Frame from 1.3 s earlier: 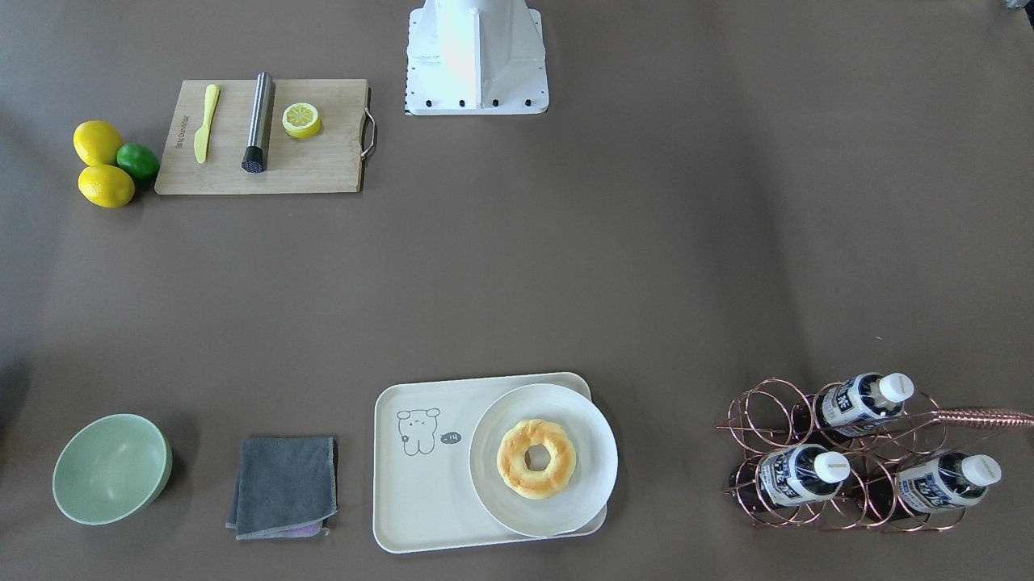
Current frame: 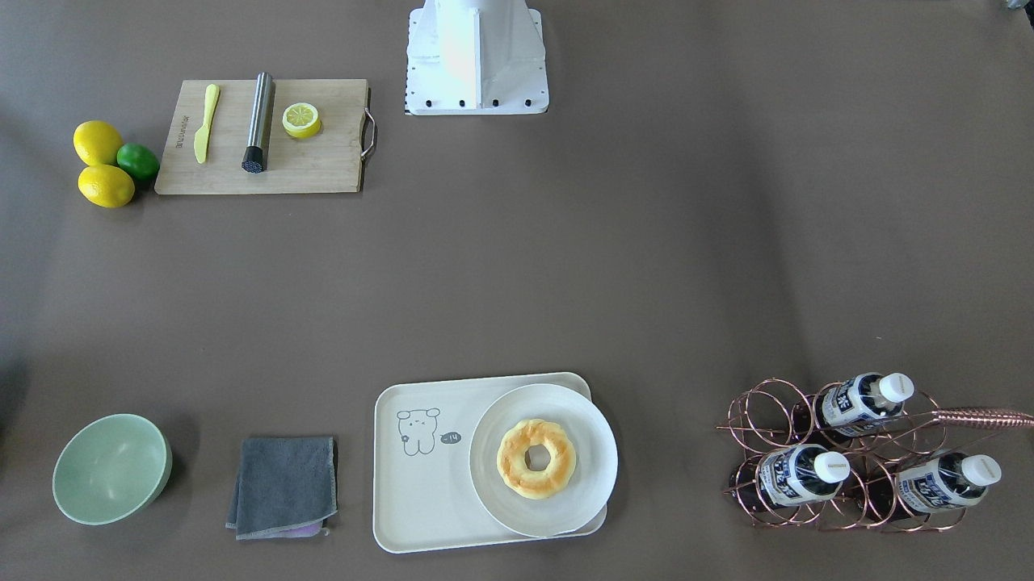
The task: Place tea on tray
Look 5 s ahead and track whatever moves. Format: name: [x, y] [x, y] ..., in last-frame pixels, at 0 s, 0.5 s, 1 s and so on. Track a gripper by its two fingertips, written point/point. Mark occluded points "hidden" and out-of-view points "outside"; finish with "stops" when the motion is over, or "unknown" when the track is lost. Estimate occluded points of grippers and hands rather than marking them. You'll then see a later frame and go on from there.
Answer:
robot's left gripper: outside outside outside outside outside outside outside outside [1015, 250]/[942, 220] [950, 280]/[873, 256] [967, 302]/[887, 286]

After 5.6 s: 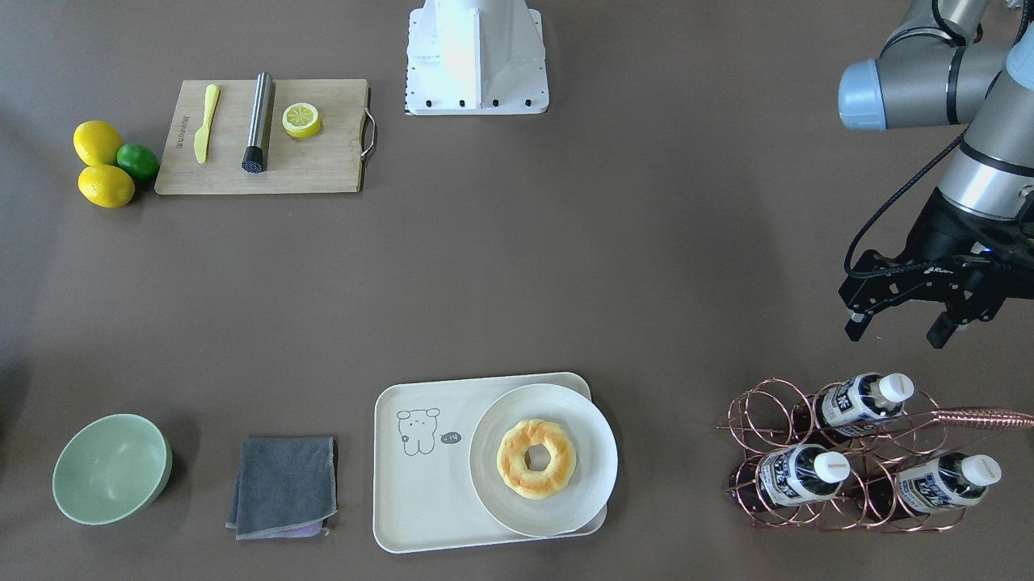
dark tea bottle with white cap: [851, 405] [851, 405] [851, 405] [852, 405] [860, 407] [882, 394] [922, 362] [877, 313] [763, 251] [669, 225] [584, 216]
robot's left gripper: [928, 344]/[851, 336] [931, 373]/[854, 366] [927, 390]/[854, 382] [922, 393]/[861, 385] [909, 395]/[875, 391] [940, 400]/[911, 396] [1021, 360]/[987, 356] [1031, 265]/[992, 260] [854, 194]/[823, 191] [676, 175]/[647, 175] [566, 165]/[539, 166]

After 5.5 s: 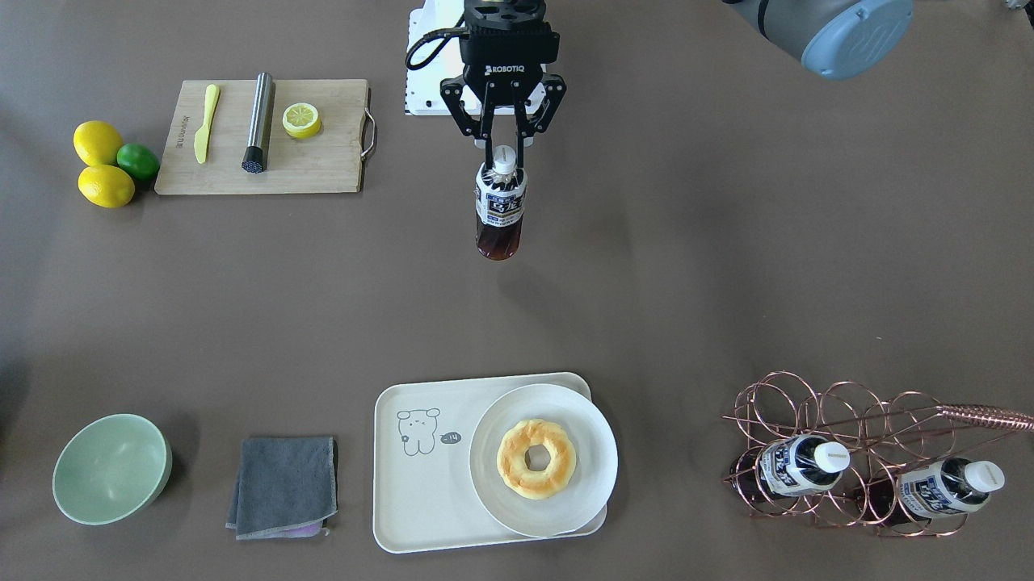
dark tea bottle with white cap: [499, 207] [493, 217] [486, 228] [481, 236] stops
robot's left gripper: [520, 165]/[495, 166] [503, 185]/[480, 186] [497, 197]/[473, 198] [502, 202]/[466, 201] [521, 195]/[454, 192] [558, 218]/[486, 217] [643, 268]/[570, 271] [801, 286]/[729, 298] outside/[996, 290] outside outside
robot's right gripper: outside outside outside outside outside outside outside outside outside outside [92, 258]/[19, 263]

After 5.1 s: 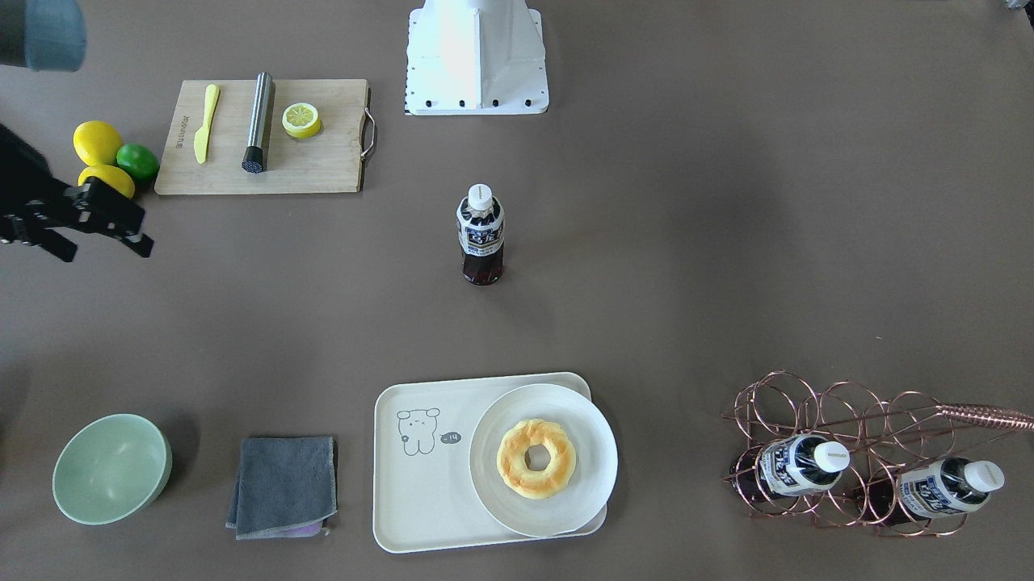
dark tea bottle with white cap: [481, 236] [481, 236] [481, 236] [481, 236] [481, 236] [481, 236] [481, 236] [480, 236] [478, 236] [464, 263] [434, 329]
robot's right gripper: [147, 251]/[74, 256] [350, 206]/[279, 215] [457, 156]/[384, 163] [495, 155]/[425, 161] [507, 168]/[439, 174] [507, 191]/[445, 198] [503, 199]/[448, 204] [499, 200]/[452, 204] [487, 205]/[461, 207] [482, 199]/[457, 201] [434, 233]/[406, 235]

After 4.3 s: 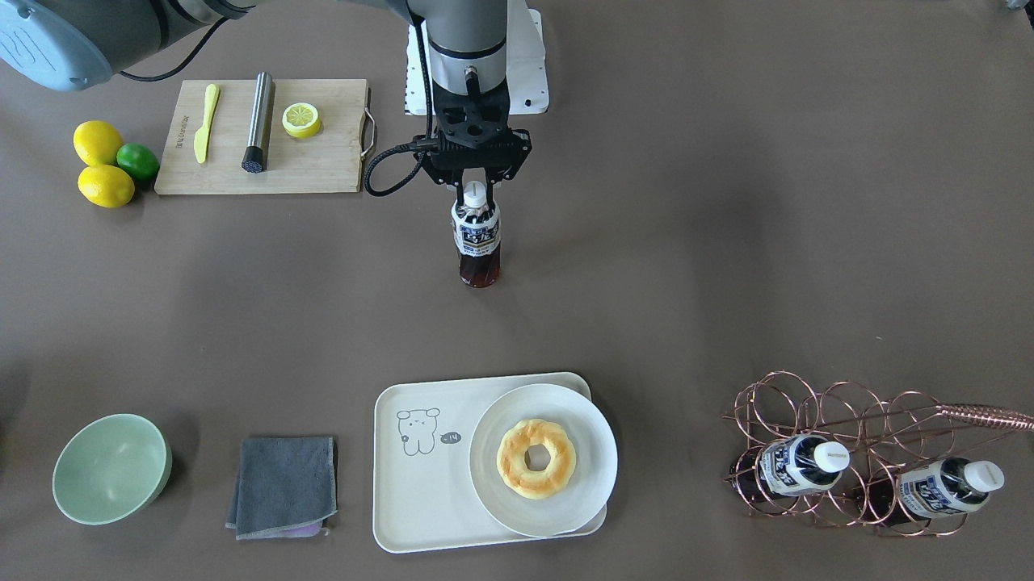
dark tea bottle with white cap: [477, 236] [447, 302] [416, 368] [388, 432] [402, 447] [411, 445] [420, 443] stops
robot's right gripper: [486, 202]/[462, 204] [461, 211]/[435, 213] [390, 290]/[359, 292] [392, 402]/[361, 404] [402, 427]/[372, 429] [418, 418]/[389, 422] [433, 414]/[371, 420] [425, 411]/[340, 418] [288, 331]/[195, 332] [62, 284]/outside outside

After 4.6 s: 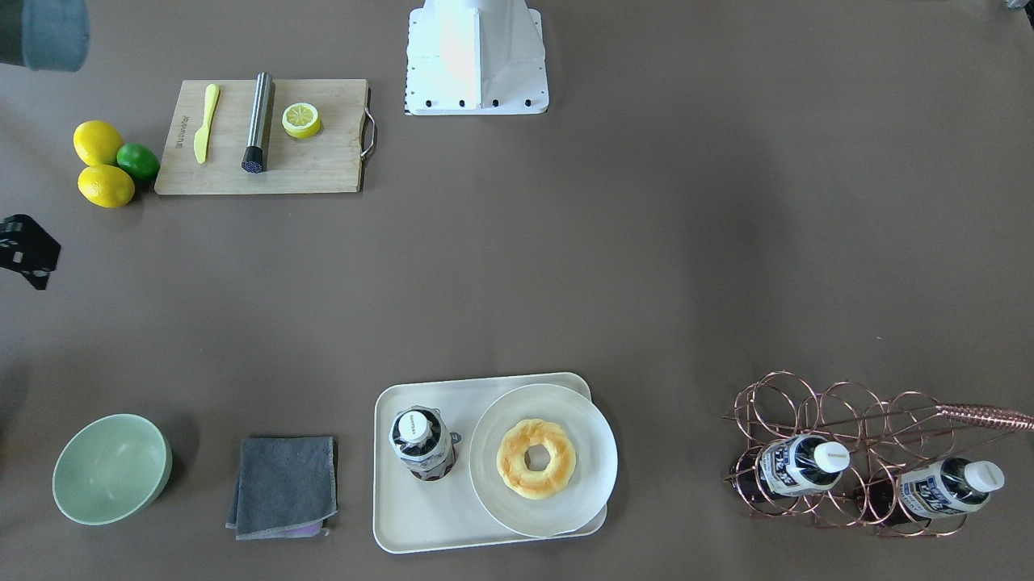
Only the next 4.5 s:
robot's right gripper: [34, 282]/outside outside outside outside outside outside stops

